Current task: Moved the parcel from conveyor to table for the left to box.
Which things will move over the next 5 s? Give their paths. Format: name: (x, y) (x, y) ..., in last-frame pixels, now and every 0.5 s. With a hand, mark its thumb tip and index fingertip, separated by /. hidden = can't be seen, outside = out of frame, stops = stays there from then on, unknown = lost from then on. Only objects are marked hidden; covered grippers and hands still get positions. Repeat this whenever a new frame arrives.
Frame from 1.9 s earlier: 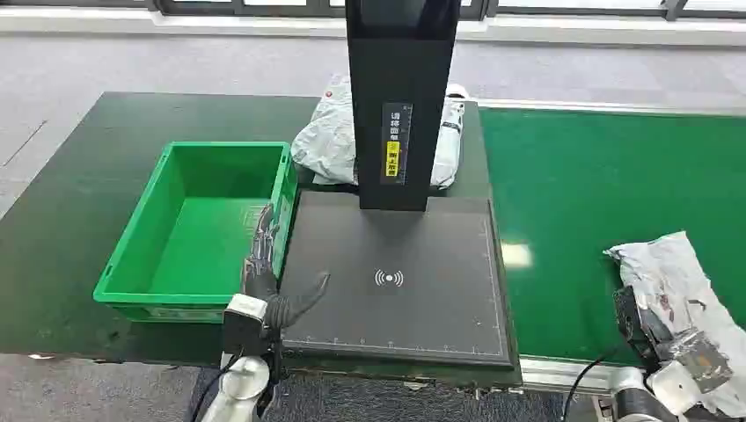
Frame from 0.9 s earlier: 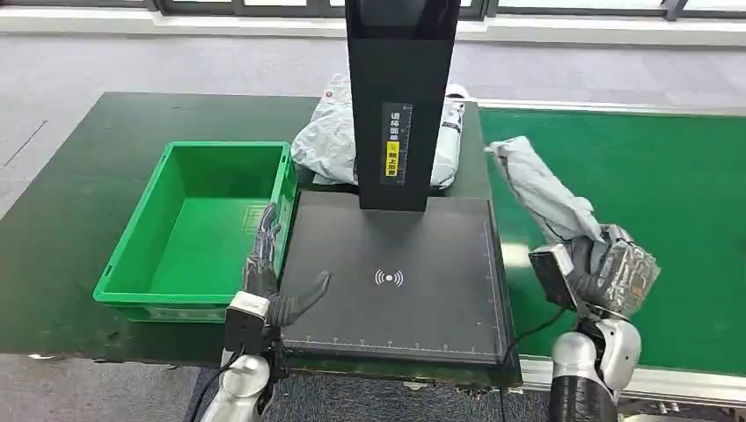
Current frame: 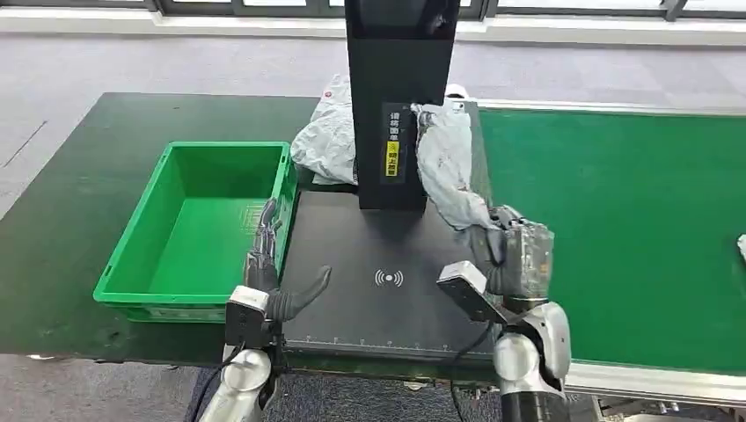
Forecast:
small crumpled grey mailer bag: (452, 173) (423, 212) (420, 227) (417, 233) (415, 238) (414, 241) (414, 244) (410, 247) (400, 253) (374, 241) (325, 202)
long grey mailer bag with dark red print: (744, 247) (741, 254) (739, 263) (738, 271) (737, 279) (736, 286) (735, 292) (733, 298) (731, 301) (728, 303) (723, 304)
left robot hand: (328, 268)/(274, 199) (326, 267)/(273, 199) (325, 268)/(272, 200) (354, 261)/(311, 187) (383, 254)/(350, 173) (398, 254)/(375, 184) (404, 260)/(389, 210) (404, 265)/(394, 231) (396, 268)/(387, 244) (370, 249)/(359, 231) (316, 194)/(301, 178)
right robot hand: (478, 230)/(499, 210) (413, 241)/(416, 224) (394, 245)/(395, 209) (416, 240)/(463, 196) (439, 236)/(531, 182) (447, 237)/(556, 180) (446, 240)/(552, 186) (446, 245)/(552, 189) (449, 251)/(555, 189) (448, 254)/(554, 190) (444, 252)/(546, 193)

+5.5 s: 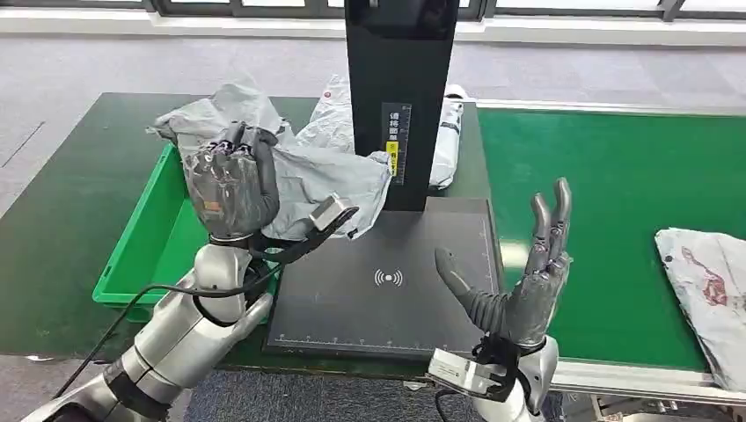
small crumpled grey mailer bag: (275, 163) (236, 197) (251, 237) (256, 245) stops
long grey mailer bag with dark red print: (718, 305) (708, 304) (702, 304) (696, 304) (690, 305) (685, 306) (680, 307) (674, 307) (660, 301) (612, 267) (538, 228)
left robot hand: (262, 140)/(242, 125) (239, 161)/(222, 147) (230, 182)/(214, 157) (219, 202)/(171, 150) (206, 214)/(160, 152) (194, 224)/(159, 157) (181, 233)/(159, 162) (190, 235)/(166, 164) (200, 237)/(174, 166) (207, 238)/(182, 169) (214, 237)/(185, 170)
right robot hand: (441, 251)/(539, 196) (443, 253)/(541, 197) (443, 253)/(541, 197) (443, 253)/(541, 197) (500, 269)/(592, 216) (572, 290)/(656, 240) (643, 310)/(720, 263) (641, 322)/(692, 295) (631, 324)/(661, 312) (594, 289)/(618, 276) (543, 254)/(562, 239)

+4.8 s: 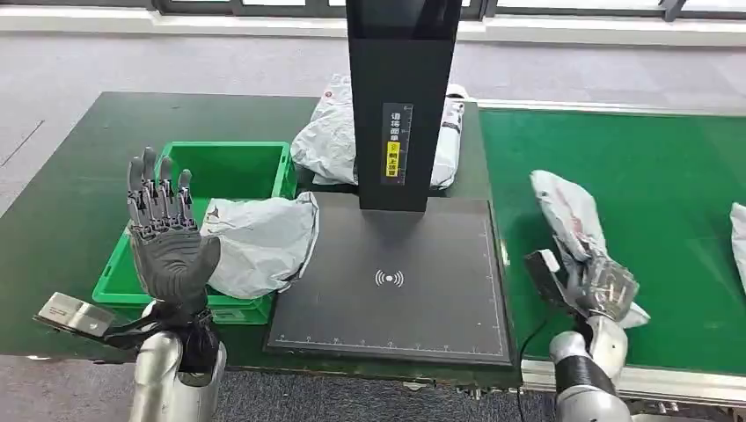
long grey mailer bag with dark red print: (584, 246) (487, 198) (456, 206) (425, 224) (406, 244) (403, 253) (404, 257) (406, 260) (405, 265) (404, 268) (404, 271)
large white mailer bag with red logo and black lettering: (742, 245) (742, 256) (742, 265) (741, 272) (741, 277) (740, 280) (739, 282) (737, 283) (735, 283) stops
left robot hand: (212, 239)/(186, 171) (217, 233)/(179, 171) (219, 235)/(183, 173) (224, 236)/(188, 175) (230, 236)/(192, 176) (274, 244)/(228, 166) (352, 257)/(305, 159) (388, 257)/(359, 179) (401, 268)/(393, 212) (408, 277)/(408, 231) (408, 279)/(411, 234)
right robot hand: (571, 268)/(592, 254) (502, 231)/(519, 215) (444, 247)/(452, 228) (407, 263)/(409, 238) (390, 275)/(401, 223) (408, 258)/(461, 183) (447, 233)/(539, 173) (455, 242)/(559, 187) (463, 246)/(573, 191) stops

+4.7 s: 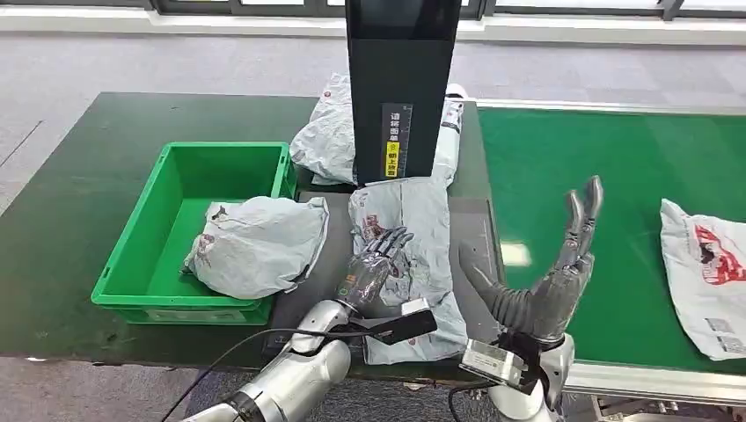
long grey mailer bag with dark red print: (404, 269) (404, 272) (404, 274) (404, 277) (404, 281) (405, 286) (404, 290) (402, 292) (399, 259) (343, 211) (277, 187)
large white mailer bag with red logo and black lettering: (732, 283) (728, 283) (723, 283) (718, 283) (712, 283) (705, 283) (698, 283) (691, 282) (683, 283) (677, 283) (670, 283)
left robot hand: (408, 279)/(410, 233) (408, 279)/(411, 234) (408, 279)/(411, 234) (408, 279)/(411, 234) (408, 279)/(411, 234) (409, 286)/(413, 249) (408, 292)/(413, 264) (407, 286)/(409, 262) (406, 250)/(404, 230) (347, 200)/(339, 181) (267, 173)/(256, 154)
right robot hand: (464, 246)/(572, 192) (464, 246)/(572, 192) (464, 246)/(572, 192) (464, 246)/(572, 192) (464, 246)/(572, 192) (464, 247)/(573, 193) (466, 248)/(574, 194) (468, 251)/(575, 196) (470, 255)/(576, 199) (474, 254)/(584, 203) (479, 253)/(596, 205)

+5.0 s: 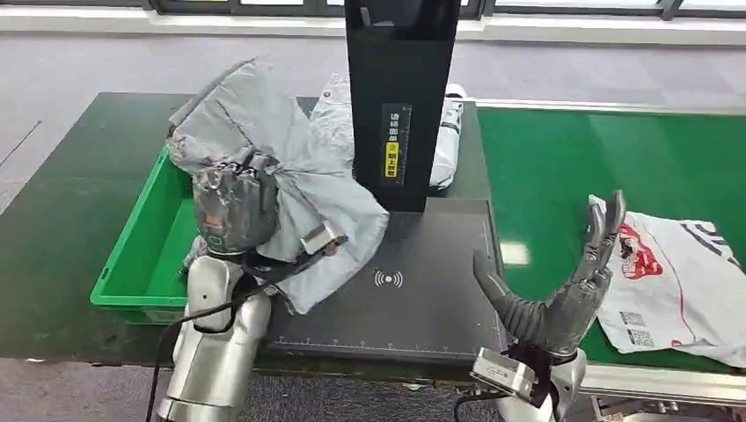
long grey mailer bag with dark red print: (277, 187) (163, 200) (179, 224) stops
large white mailer bag with red logo and black lettering: (670, 283) (664, 283) (657, 283) (652, 283) (647, 283) (639, 283) (632, 283) (625, 283) (618, 283) (597, 276) (565, 263)
left robot hand: (267, 173)/(256, 154) (160, 190)/(145, 175) (183, 189)/(140, 145) (163, 185)/(117, 144) (142, 182)/(94, 144) (164, 203)/(137, 150) (188, 225)/(172, 169) (195, 228)/(177, 173) (204, 228)/(183, 175) (210, 228)/(188, 177) (214, 228)/(191, 178)
right robot hand: (479, 253)/(596, 205) (480, 254)/(594, 204) (477, 252)/(587, 200) (538, 254)/(629, 202) (600, 257)/(671, 203) (641, 279)/(717, 234) (628, 294)/(677, 261) (612, 292)/(645, 270) (604, 291)/(625, 276) (581, 273)/(596, 261) (550, 244)/(567, 230)

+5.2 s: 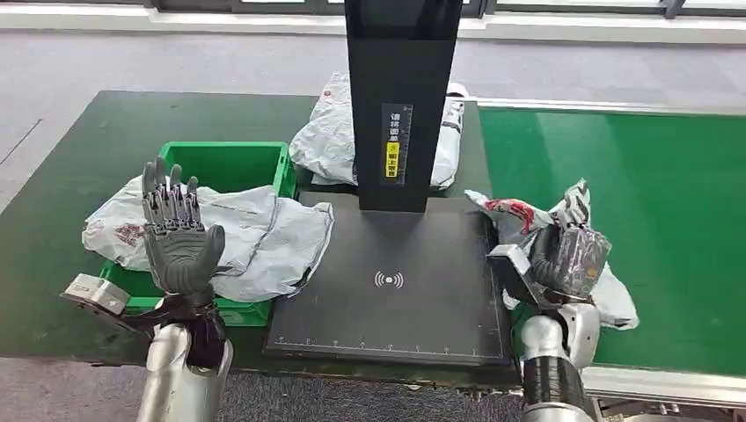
large white mailer bag with red logo and black lettering: (555, 259) (457, 261) (428, 272) (420, 277) (421, 277) (423, 277) (428, 277) (425, 273) (378, 249) (331, 226) (303, 212)
left robot hand: (217, 228)/(194, 178) (221, 228)/(196, 180) (224, 228)/(198, 180) (232, 229)/(204, 180) (269, 241)/(243, 187) (343, 270)/(329, 204) (391, 293)/(387, 226) (390, 295)/(388, 242) (338, 241)/(332, 201) (287, 188)/(275, 160) (256, 156)/(241, 135)
right robot hand: (542, 237)/(561, 224) (493, 218)/(507, 196) (434, 234)/(435, 203) (417, 259)/(429, 199) (416, 271)/(455, 190) (426, 262)/(469, 184) (431, 255)/(478, 179) (432, 252)/(478, 176) (434, 248)/(484, 176) (437, 244)/(490, 176) (438, 241)/(493, 176)

